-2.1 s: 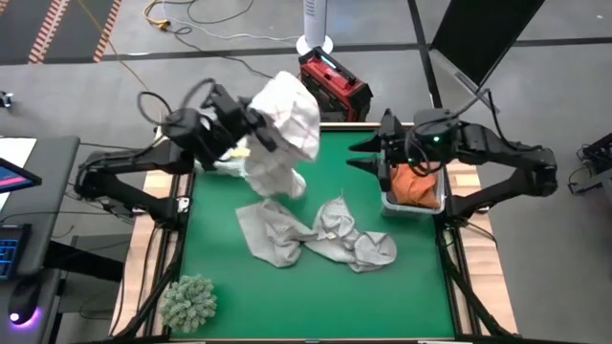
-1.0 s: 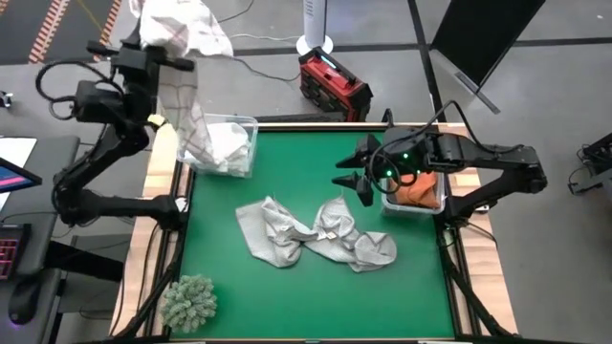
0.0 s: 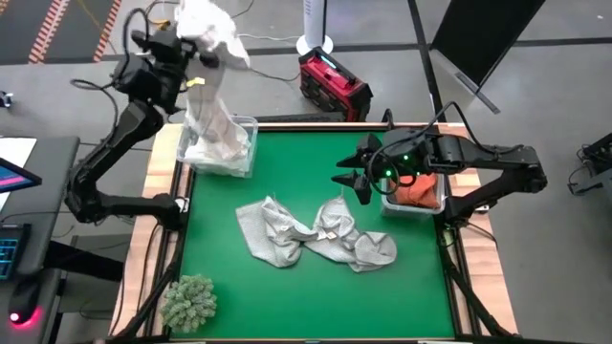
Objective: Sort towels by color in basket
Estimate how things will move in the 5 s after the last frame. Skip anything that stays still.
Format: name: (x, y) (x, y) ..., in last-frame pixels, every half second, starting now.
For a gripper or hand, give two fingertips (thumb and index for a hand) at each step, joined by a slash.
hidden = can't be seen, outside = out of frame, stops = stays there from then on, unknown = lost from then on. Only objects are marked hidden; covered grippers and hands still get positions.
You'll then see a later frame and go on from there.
white checked towel: (210, 81) (218, 112) (228, 128) (238, 115) (233, 136) (228, 144) (221, 147) stops
robot's left gripper: (186, 13)/(188, 14) (212, 99)/(212, 99) (225, 85)/(225, 85) (249, 77)/(249, 77) (222, 121)/(223, 121) (218, 147)/(219, 147) (216, 157)/(217, 157) (215, 157)/(222, 160) (201, 130)/(217, 136) (210, 154)/(225, 158) (221, 158)/(235, 163)

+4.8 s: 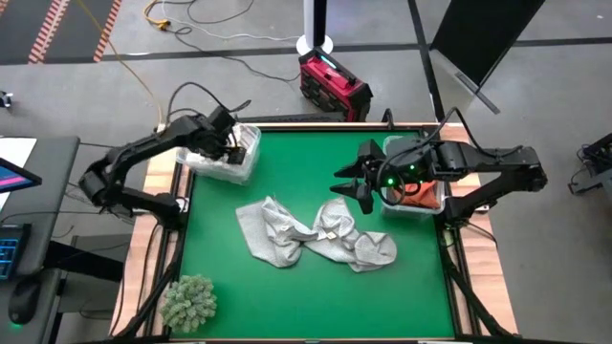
gray towel: (272, 231) (272, 231) (272, 231) (272, 231) (272, 231) (263, 203) (250, 155) (236, 108) (218, 119) (225, 137) (225, 145)
robot's left gripper: (221, 156)/(235, 160) (221, 158)/(234, 164) (209, 138)/(224, 144) (261, 169)/(267, 185) (291, 219)/(293, 237) (283, 224)/(285, 238) (285, 221)/(285, 222) (245, 117)/(246, 118) (206, 105)/(207, 105) (219, 117)/(220, 117) (220, 144)/(221, 145)
robot's right gripper: (331, 188)/(335, 175) (331, 188)/(336, 175) (331, 189)/(336, 175) (336, 187)/(341, 173) (349, 186)/(354, 172) (353, 195)/(356, 181) stops

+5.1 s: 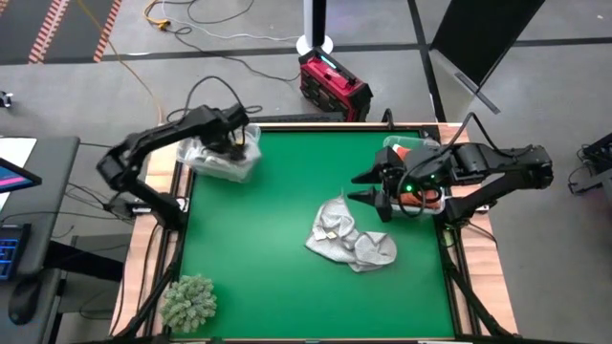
gray towel: (349, 238) (349, 238) (349, 238) (349, 238) (349, 238) (349, 238) (349, 238) (334, 232) (323, 195) (275, 135) (225, 128)
robot's left gripper: (216, 146)/(217, 146) (218, 152)/(222, 157) (212, 139)/(224, 148) (236, 128)/(248, 136) (313, 192)/(316, 208) (342, 223)/(341, 239) (352, 232)/(352, 247) (328, 239)/(328, 240) (329, 193)/(329, 193) (267, 109)/(268, 110) (207, 97)/(207, 97)
robot's right gripper: (349, 197)/(352, 182) (348, 191)/(353, 177) (348, 190)/(353, 176) (347, 185)/(353, 171) (348, 181)/(353, 166) (345, 170)/(348, 153) (346, 179)/(348, 162) (349, 182)/(350, 163) (360, 172)/(360, 153) (357, 172)/(357, 151) (347, 176)/(348, 156)

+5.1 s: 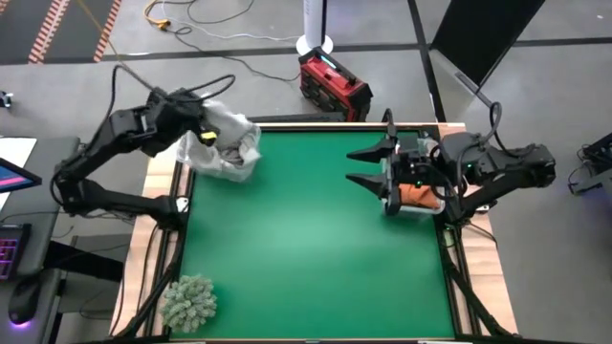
gray towel: (219, 134) (215, 144) (217, 150) (217, 150) (214, 152) (215, 150) (219, 146) stops
robot's left gripper: (201, 105)/(201, 105) (189, 114)/(190, 114) (229, 145)/(230, 145) (229, 162)/(231, 162) (224, 137)/(235, 140) (209, 156)/(221, 160) (222, 167)/(232, 170) (216, 156)/(227, 160) (226, 131)/(237, 135) (231, 145)/(241, 149) (211, 144)/(223, 149)

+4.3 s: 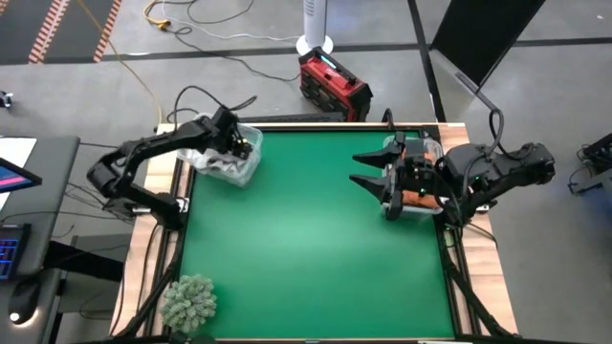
robot's left gripper: (229, 154)/(239, 158) (223, 131)/(234, 136) (209, 158)/(220, 163) (219, 165)/(228, 169) (211, 148)/(221, 152) (223, 131)/(231, 136) (255, 158)/(258, 165) (258, 171)/(258, 173) (245, 173)/(245, 173) (248, 182)/(248, 182) (252, 205)/(252, 205)
robot's right gripper: (351, 176)/(354, 157) (351, 176)/(354, 157) (349, 171)/(353, 151) (345, 175)/(349, 156) (342, 175)/(346, 156) (371, 165)/(376, 148) (385, 181)/(386, 168) (401, 185)/(400, 180) (402, 191)/(401, 190) (409, 185)/(408, 184) (410, 189)/(409, 188)

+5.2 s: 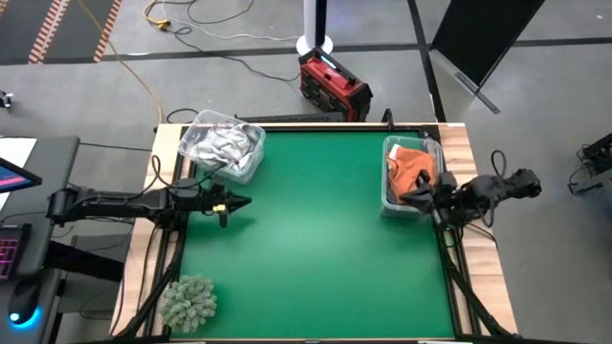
human hand: outside outside outside outside outside outside outside (3, 300)/(27, 278) (3, 302)/(24, 281) (2, 306)/(18, 286) (2, 308)/(16, 289)
robot's left gripper: (252, 201)/(252, 201) (252, 203)/(252, 203) (251, 208)/(251, 209) (244, 211)/(244, 211) (243, 206)/(243, 207) stops
robot's right gripper: (401, 196)/(401, 195) (394, 208)/(394, 207) (394, 210)/(394, 209) (394, 211)/(394, 210) (387, 215)/(387, 214) stops

